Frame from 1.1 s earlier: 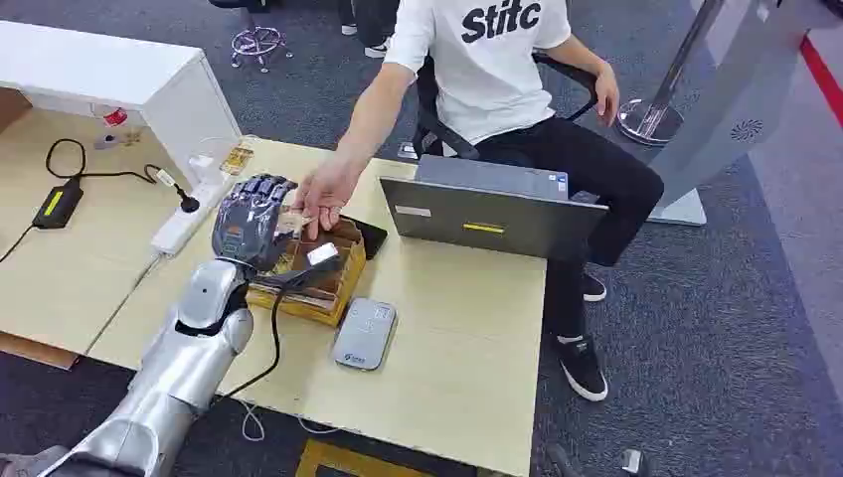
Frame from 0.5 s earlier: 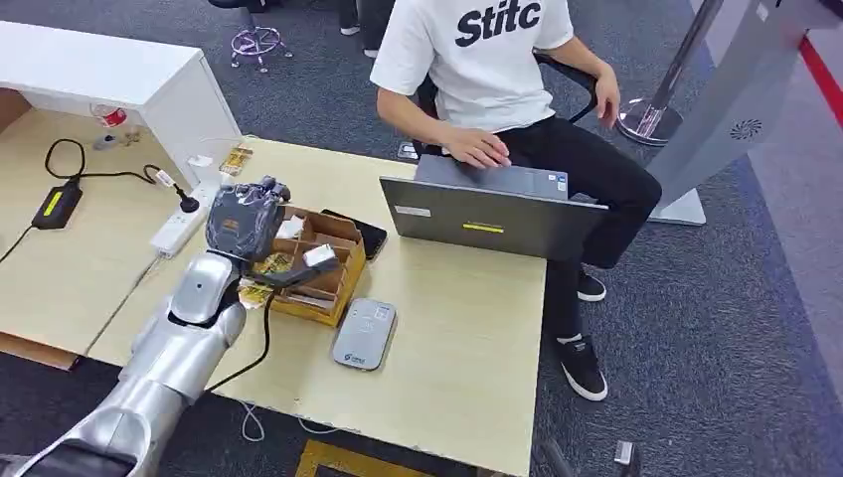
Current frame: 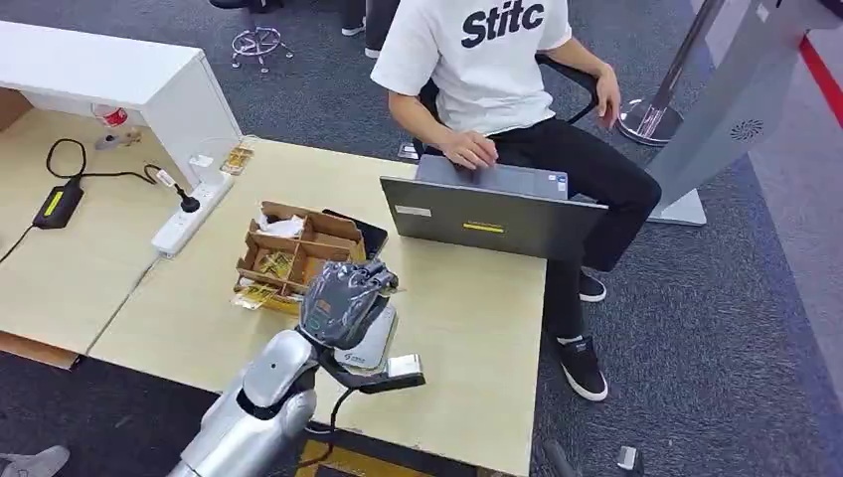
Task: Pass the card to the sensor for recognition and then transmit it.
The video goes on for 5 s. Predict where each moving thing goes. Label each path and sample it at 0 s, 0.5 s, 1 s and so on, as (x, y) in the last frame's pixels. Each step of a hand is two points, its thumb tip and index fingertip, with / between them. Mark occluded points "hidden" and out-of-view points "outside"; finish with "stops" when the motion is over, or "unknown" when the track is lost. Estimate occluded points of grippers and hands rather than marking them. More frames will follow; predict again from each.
gold card: (390, 290) (394, 312) (394, 332) (379, 305) (325, 225) (308, 209) (319, 196) (374, 188) stops
robot hand: (385, 298)/(395, 281) (395, 320)/(404, 305) (394, 337)/(402, 323) (379, 312)/(385, 296) (329, 237)/(328, 216) (310, 226)/(305, 194) (310, 233)/(302, 185) (340, 268)/(329, 196) (349, 277)/(344, 206) (365, 321)/(378, 250) (337, 329)/(352, 258)
human hand on the left: (466, 166)/(490, 166) (471, 170)/(494, 175) (468, 171)/(490, 177) (442, 172)/(457, 179) (320, 179)/(303, 198) (299, 186)/(294, 202) (313, 182)/(313, 195) (379, 163)/(373, 171) (476, 166)/(499, 173) stops
human hand on the right: (599, 115)/(609, 127) (599, 115)/(609, 128) (599, 115)/(609, 128) (599, 114)/(609, 126) (599, 113)/(609, 125) (599, 113)/(609, 124) (595, 105)/(604, 119) (585, 87)/(593, 108) (561, 71)/(586, 74) stops

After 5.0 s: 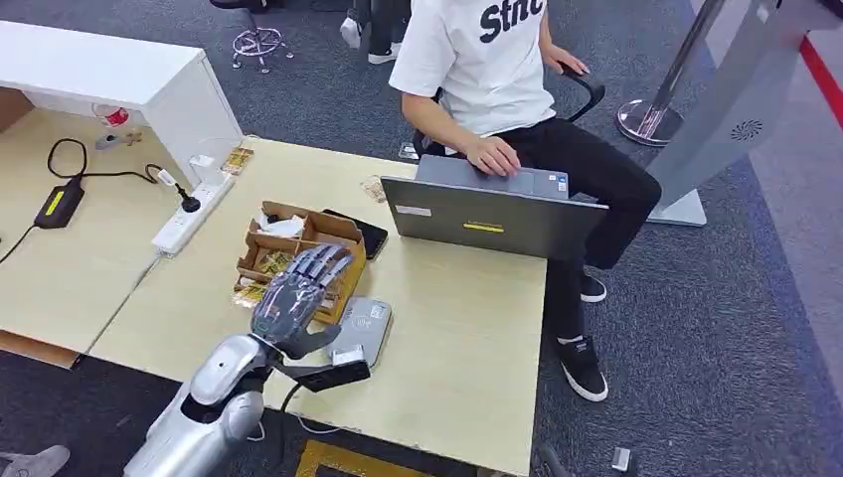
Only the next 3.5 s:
gold card: (274, 264) (274, 264) hidden hidden hidden (258, 227) (252, 212) (267, 176)
robot hand: (337, 329)/(352, 258) (322, 325)/(334, 257) (313, 326)/(324, 259) (300, 308)/(308, 251) (284, 275)/(288, 236) (267, 243)/(269, 222) (247, 214)/(248, 200) (238, 203)/(231, 168)
human hand on the left: (477, 166)/(503, 174) (477, 166)/(503, 174) (477, 166)/(503, 174) (435, 173)/(450, 180) (364, 184)/(363, 190) (294, 196)/(275, 200) (257, 199)/(246, 209) (259, 172)/(257, 182)

